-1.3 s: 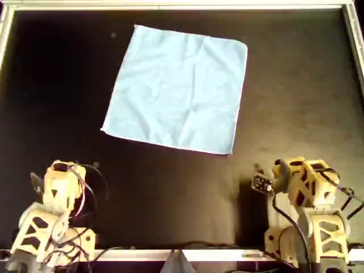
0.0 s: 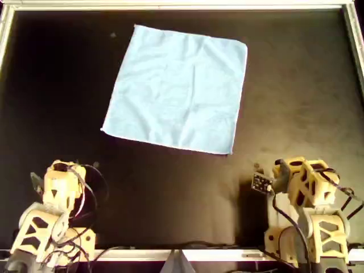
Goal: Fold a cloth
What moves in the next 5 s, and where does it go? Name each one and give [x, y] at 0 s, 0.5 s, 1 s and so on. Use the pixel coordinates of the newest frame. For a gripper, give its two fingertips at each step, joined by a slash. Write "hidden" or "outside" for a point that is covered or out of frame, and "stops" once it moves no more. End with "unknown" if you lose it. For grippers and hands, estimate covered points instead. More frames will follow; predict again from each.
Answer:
left gripper: [76, 177]/[74, 179] [76, 177]/[74, 179] [76, 177]/[74, 179] [77, 175]/[75, 177] [81, 162]/[78, 165] [84, 149]/[81, 152] [94, 148]/[90, 151] [102, 146]/[98, 148] [108, 138]/[102, 142] [114, 129]/[106, 135] [113, 129]/[107, 134]
right gripper: [276, 162]/[275, 165] [278, 158]/[276, 160] [279, 153]/[278, 156] [279, 149]/[277, 152] [269, 147]/[267, 152] [260, 146]/[258, 152] [252, 155]/[250, 163] [244, 161]/[243, 171] [234, 151]/[235, 162] [224, 141]/[227, 153] [224, 144]/[227, 152]

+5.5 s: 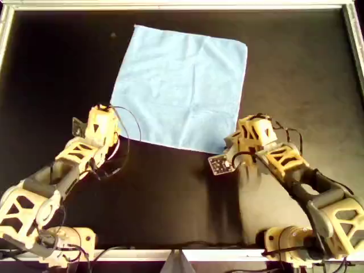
light blue cloth: [178, 91] [176, 96] [175, 105] [174, 107] [174, 99] [175, 89] [175, 82] [176, 77] stops
left gripper: [110, 130]/[108, 132] [110, 147]/[107, 148] [111, 159]/[109, 161] [110, 161]/[108, 163] [118, 134]/[116, 136] [120, 98]/[118, 100] [121, 76]/[119, 77] [118, 61]/[116, 63] [120, 59]/[114, 60] [125, 64]/[114, 65] [120, 52]/[111, 53]
right gripper: [226, 148]/[227, 151] [226, 148]/[227, 151] [231, 155]/[233, 158] [233, 158]/[234, 160] [227, 128]/[228, 131] [228, 92]/[229, 95] [226, 66]/[226, 68] [234, 53]/[234, 56] [238, 50]/[238, 55] [238, 52]/[237, 60] [261, 24]/[259, 38]

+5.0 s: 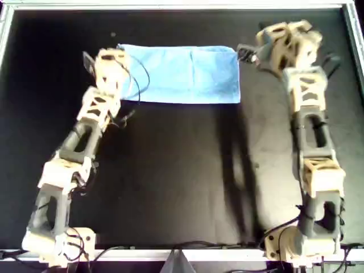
left gripper: [120, 52]/[111, 53] [85, 58]/[76, 61] [50, 75]/[42, 80] [68, 106]/[62, 110] [80, 126]/[74, 130] [88, 127]/[82, 130] [107, 115]/[100, 118] [125, 98]/[113, 103] [124, 92]/[112, 100] [119, 86]/[111, 98] [121, 84]/[113, 97]
right gripper: [261, 24]/[259, 38] [275, 49]/[274, 57] [324, 59]/[318, 80] [292, 99]/[288, 113] [269, 127]/[266, 137] [254, 125]/[253, 135] [237, 105]/[238, 115] [234, 92]/[234, 104] [234, 89]/[234, 102] [234, 93]/[234, 103] [229, 90]/[230, 100]

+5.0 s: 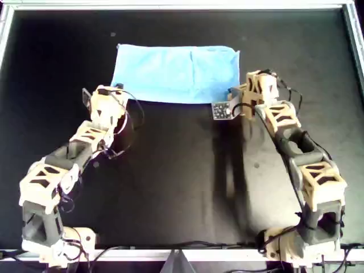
light blue cloth: [176, 75] [176, 75] [177, 79] [179, 89] [179, 103] [181, 117] [183, 125] stops
left gripper: [121, 84]/[113, 97] [118, 88]/[114, 95] [117, 95]/[115, 98] [116, 106]/[114, 109] [115, 119]/[112, 122] [117, 134]/[114, 137] [112, 139]/[108, 142] [96, 130]/[91, 132] [81, 121]/[73, 122] [49, 115]/[41, 117] [32, 115]/[25, 117]
right gripper: [229, 90]/[230, 100] [230, 93]/[231, 98] [234, 97]/[234, 99] [240, 104]/[241, 107] [244, 118]/[244, 121] [245, 135]/[246, 138] [252, 143]/[252, 147] [267, 139]/[265, 144] [281, 135]/[279, 142] [289, 135]/[285, 142] [288, 137]/[285, 144]

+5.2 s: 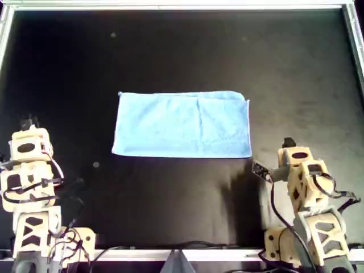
light blue cloth: [183, 125] [183, 125] [183, 125] [183, 125] [183, 125] [183, 125] [178, 125] [167, 121] [153, 121] [146, 125] [146, 125]
left gripper: [32, 115]/[25, 117] [33, 114]/[26, 117] [33, 114]/[26, 117] [33, 114]/[26, 117] [33, 114]/[26, 117] [36, 116]/[29, 118] [41, 118]/[35, 121] stops
right gripper: [288, 138]/[284, 145] [266, 155]/[262, 165] [255, 160]/[255, 171] [249, 154]/[249, 165] [246, 149]/[247, 159] [244, 148]/[245, 155] [227, 140]/[227, 143] [179, 123]/[180, 126] [137, 123]/[137, 128] [119, 125]/[121, 134] [137, 110]/[140, 121]

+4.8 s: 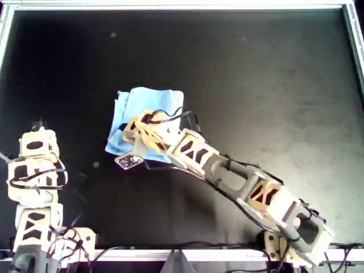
left gripper: [42, 118]/[35, 122] [42, 118]/[35, 122] [42, 118]/[35, 122] [42, 118]/[35, 122] [38, 117]/[31, 120] [34, 115]/[27, 118] [41, 133]/[35, 135] [55, 162]/[51, 164] [63, 180]/[60, 181] stops
right gripper: [121, 127]/[125, 139] [162, 85]/[164, 94] [253, 87]/[253, 98] [286, 120]/[285, 128] [298, 139]/[295, 145] [300, 143]/[297, 148] [298, 151]/[296, 155] [297, 161]/[295, 165] [295, 168]/[295, 171] stops

